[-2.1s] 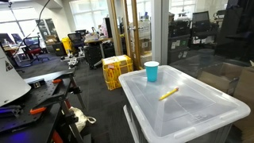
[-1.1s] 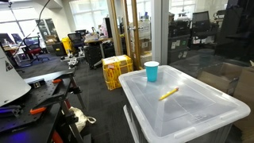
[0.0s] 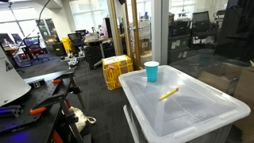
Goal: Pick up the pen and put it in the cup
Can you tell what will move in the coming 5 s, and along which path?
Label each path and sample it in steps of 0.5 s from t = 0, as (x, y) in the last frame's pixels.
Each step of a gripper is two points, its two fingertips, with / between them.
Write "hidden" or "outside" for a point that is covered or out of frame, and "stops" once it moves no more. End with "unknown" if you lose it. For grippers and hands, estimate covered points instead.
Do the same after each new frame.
gripper: outside/(125, 3) (152, 10)/(136, 18) (158, 23)/(142, 29) (166, 39)/(148, 42) (168, 51)/(151, 52) (167, 59)/(150, 58) (166, 60)/(150, 59) (167, 69)/(151, 67) (174, 77)/(159, 73) (178, 80)/(163, 75) (178, 87)/(164, 81)

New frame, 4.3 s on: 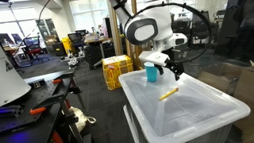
yellow pen: (169, 94) (169, 94) (169, 94) (169, 94) (169, 94) (169, 94) (170, 93) (173, 89) (174, 83) (173, 78) (172, 73)
gripper: (177, 79)/(163, 74) (178, 84)/(164, 79) (178, 90)/(164, 84) (177, 92)/(168, 87) (176, 94)/(166, 89) (172, 94)/(170, 93) (172, 93)/(171, 92) (176, 88)/(175, 88) (176, 81)/(175, 81) (176, 74)/(174, 74) (176, 72)/(175, 71)

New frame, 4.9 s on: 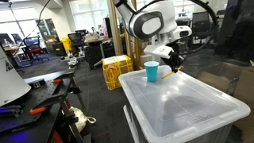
yellow pen: (173, 73) (171, 73) (167, 71) (162, 69) (164, 68) (168, 66) (175, 64) (179, 62) (179, 59) (178, 56) (178, 49)
gripper: (176, 72)/(175, 71) (175, 72)/(174, 72) (170, 71)/(169, 71) (165, 70)/(164, 70) (165, 69)/(163, 69) (169, 69)/(167, 69) (175, 67)/(173, 67) (178, 66)/(176, 66) (177, 67)/(176, 67) (177, 64)/(176, 64) (177, 54)/(176, 54)

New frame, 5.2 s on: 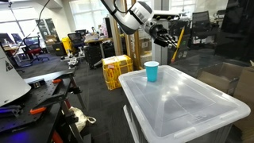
yellow pen: (178, 44) (178, 43) (175, 43) (170, 44) (167, 44) (164, 44) (161, 45) (158, 46) (155, 49) (154, 51) (155, 52)
gripper: (177, 50)/(176, 51) (177, 48)/(176, 48) (174, 47)/(173, 47) (170, 48)/(169, 48) (166, 48)/(165, 48) (164, 47)/(163, 47) (161, 47)/(161, 47) (158, 49)/(157, 50) (154, 52)/(154, 52) (154, 54)/(153, 54) (155, 54)/(150, 55)

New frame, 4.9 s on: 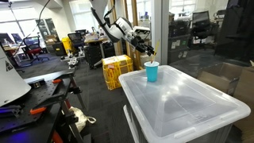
yellow pen: (155, 52) (154, 52) (154, 53) (154, 54) (155, 54) (157, 54) (159, 55) (156, 62) (150, 71) stops
gripper: (155, 55)/(151, 55) (155, 54)/(147, 55) (153, 56)/(144, 57) (153, 57)/(143, 58) (154, 57)/(144, 58) (156, 58)/(146, 59) (159, 58)/(148, 59) (161, 58)/(150, 60) (161, 57)/(150, 59) (162, 55)/(151, 57) (163, 51)/(151, 53)

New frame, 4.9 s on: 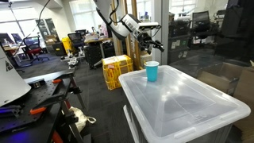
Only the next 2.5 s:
gripper: (163, 51)/(151, 53) (164, 46)/(150, 49) (165, 43)/(149, 45) (166, 41)/(150, 44) (169, 41)/(156, 45) (171, 41)/(160, 44)

